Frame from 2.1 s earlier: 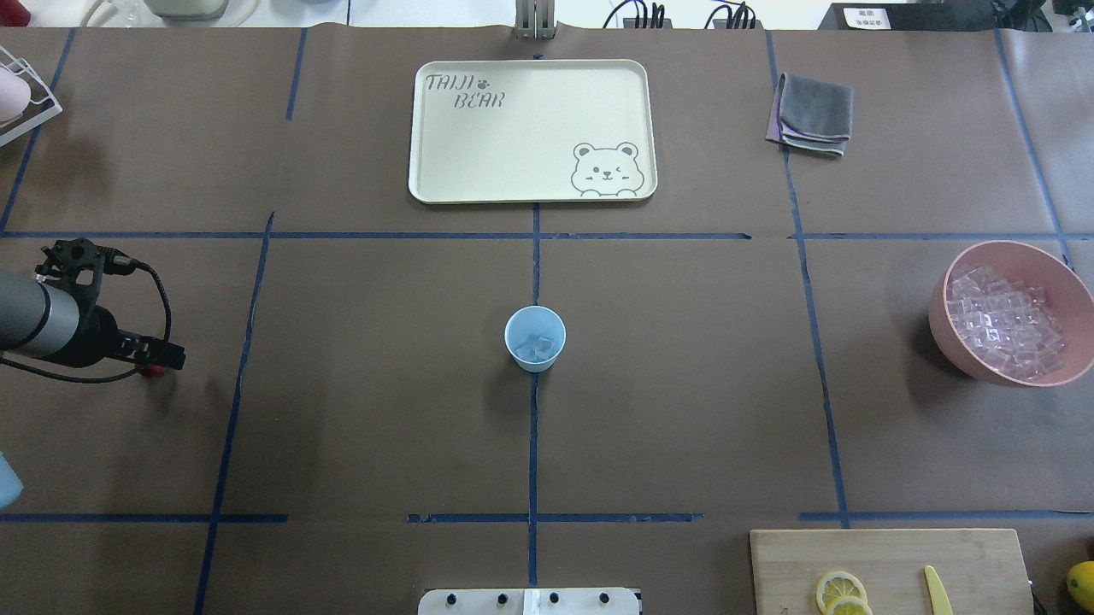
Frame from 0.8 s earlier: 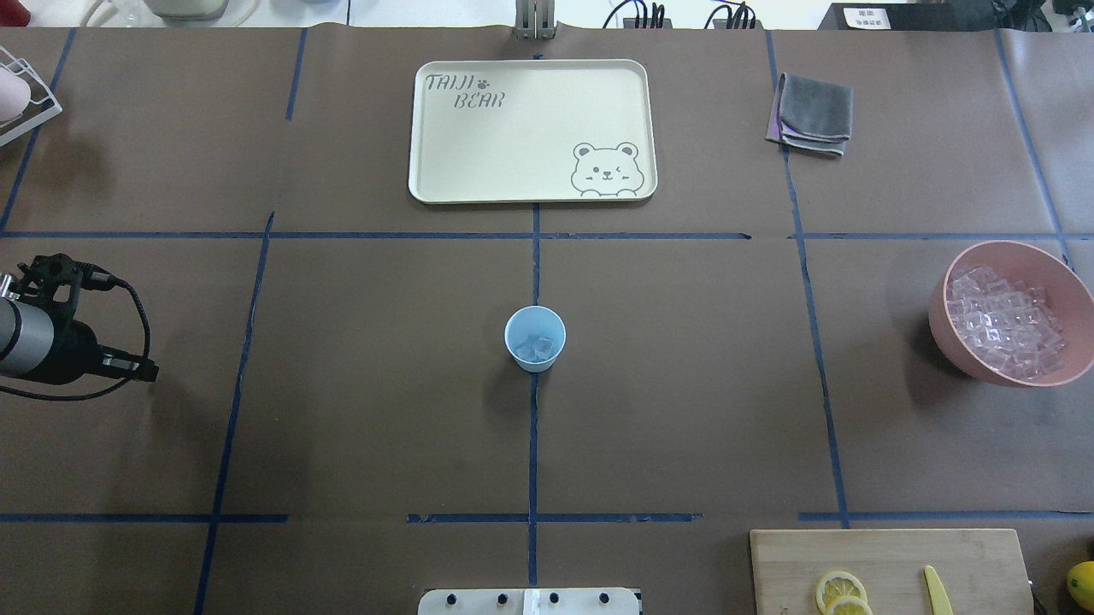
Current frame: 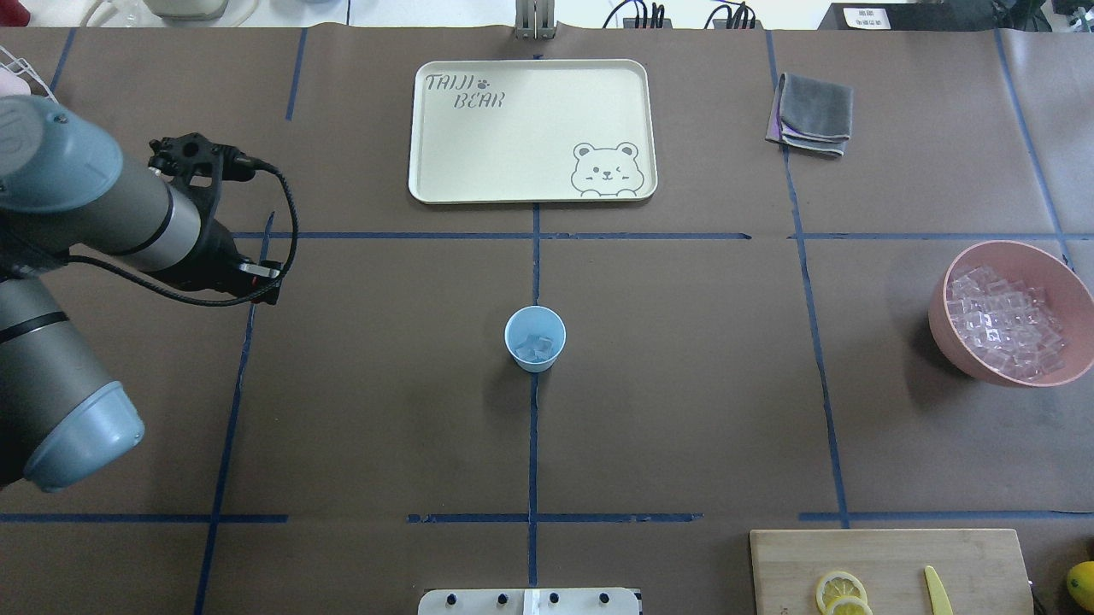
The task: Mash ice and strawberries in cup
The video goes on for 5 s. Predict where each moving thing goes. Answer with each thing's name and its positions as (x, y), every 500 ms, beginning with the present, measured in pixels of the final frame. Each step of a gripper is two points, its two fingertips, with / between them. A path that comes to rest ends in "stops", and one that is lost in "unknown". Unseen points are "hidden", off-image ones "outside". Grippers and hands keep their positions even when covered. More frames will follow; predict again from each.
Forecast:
red strawberry: hidden (378, 265) hidden hidden hidden (542, 345) stops
robot's left gripper: (249, 292)/(274, 296) (368, 265)/(396, 264) (479, 306)/(506, 303) (515, 338)/(540, 335) (525, 338)/(555, 335) (504, 334)/(572, 328) (377, 278)/(453, 285) (96, 177)/(167, 201) outside outside outside

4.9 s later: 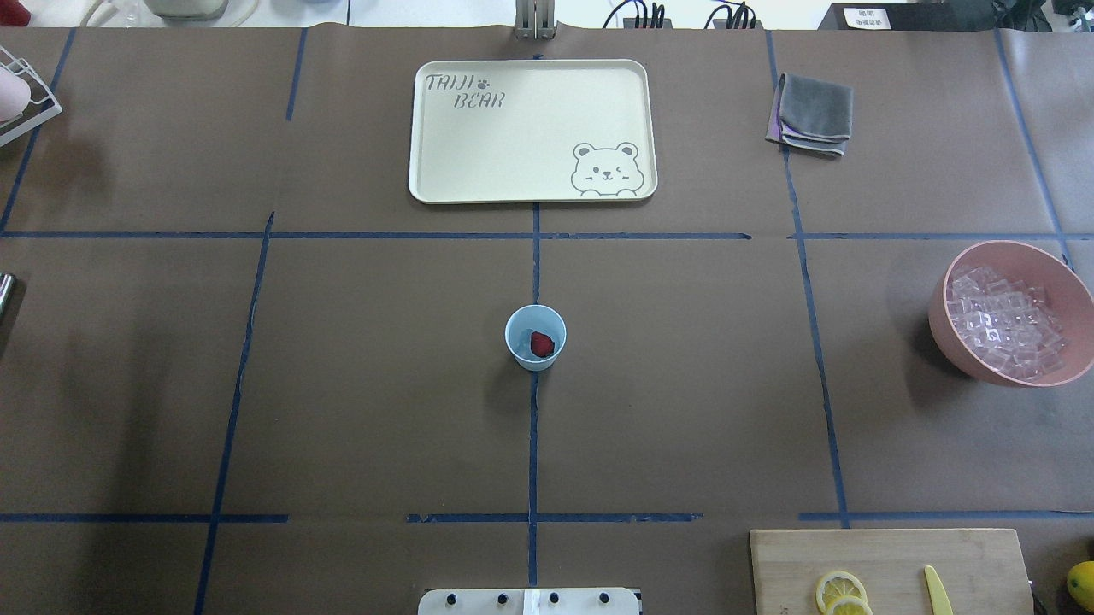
steel muddler with black tip: (2, 304) (2, 304) (2, 305) (3, 314) (6, 317) (63, 261) (169, 223) (326, 221) (483, 219) (545, 227) (545, 267)
robot's left gripper: outside outside outside/(16, 315) outside/(22, 321) outside/(18, 319) (50, 260)/(66, 266) (172, 140)/(184, 152) (364, 155)/(370, 174) (527, 187)/(537, 212) (560, 198)/(570, 225) (548, 234)/(557, 260)

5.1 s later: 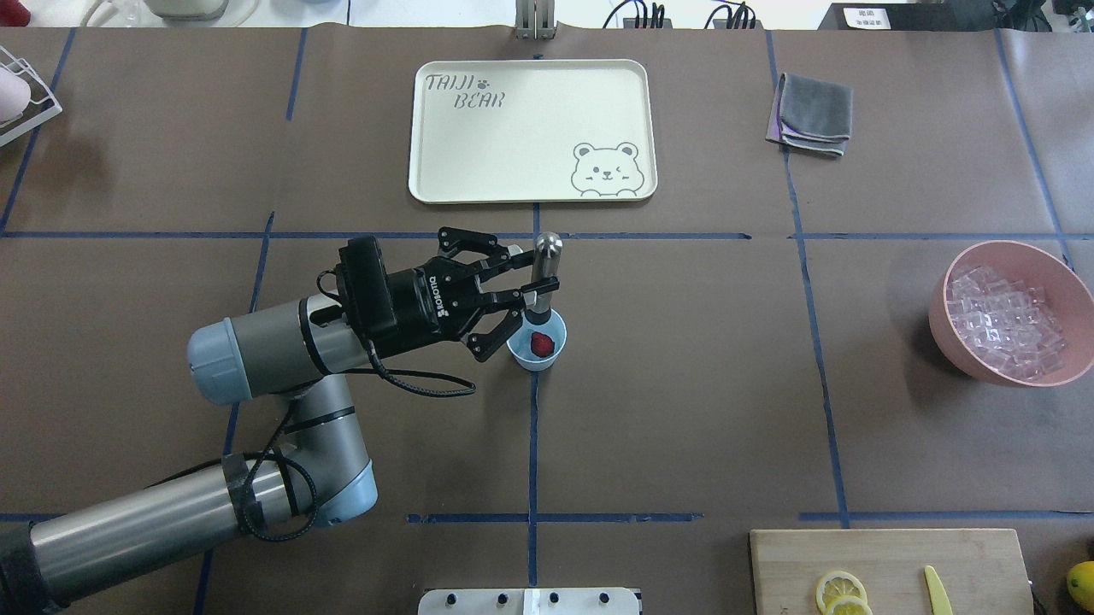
steel muddler with black tip: (544, 280) (548, 305) (542, 313) (538, 301) (538, 266) (514, 249) (484, 236) (394, 213) (180, 170) hidden hidden
robot's left gripper: (552, 254)/(561, 279) (556, 283)/(564, 308) (548, 290)/(556, 313) (546, 292)/(555, 316) (545, 240)/(555, 264) (576, 199)/(590, 224) (542, 207)/(557, 231) (402, 210)/(416, 232) (194, 152)/(210, 174) outside/(2, 154) outside

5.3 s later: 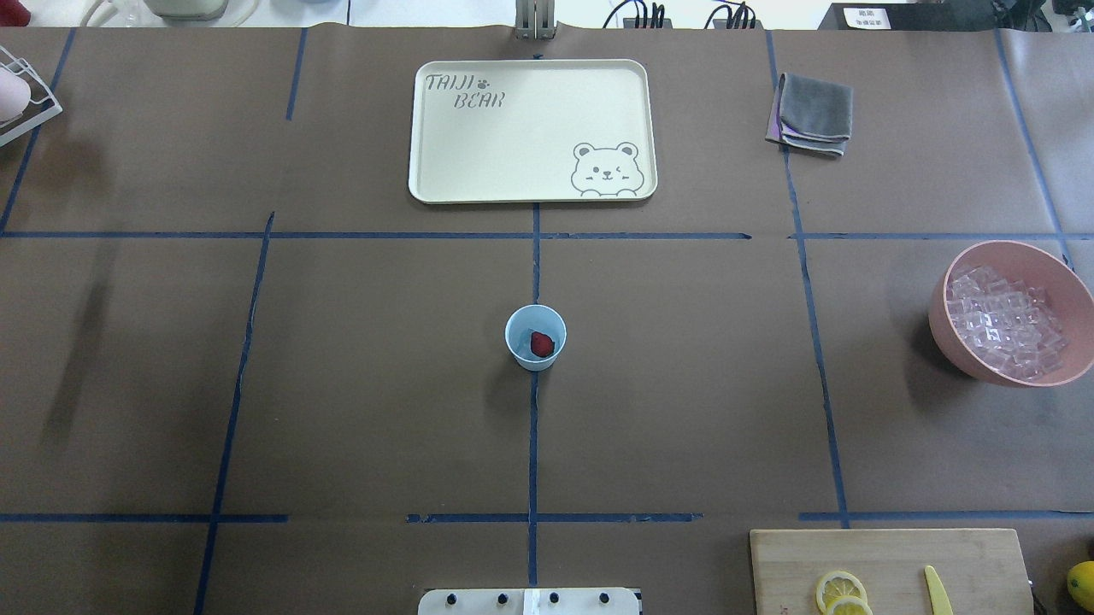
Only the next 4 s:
steel muddler with black tip: hidden (1, 257) (5, 311) (3, 313) (2, 311) stops
robot's left gripper: outside outside/(8, 279) outside/(19, 305) outside/(31, 307) outside/(36, 293) outside outside outside outside

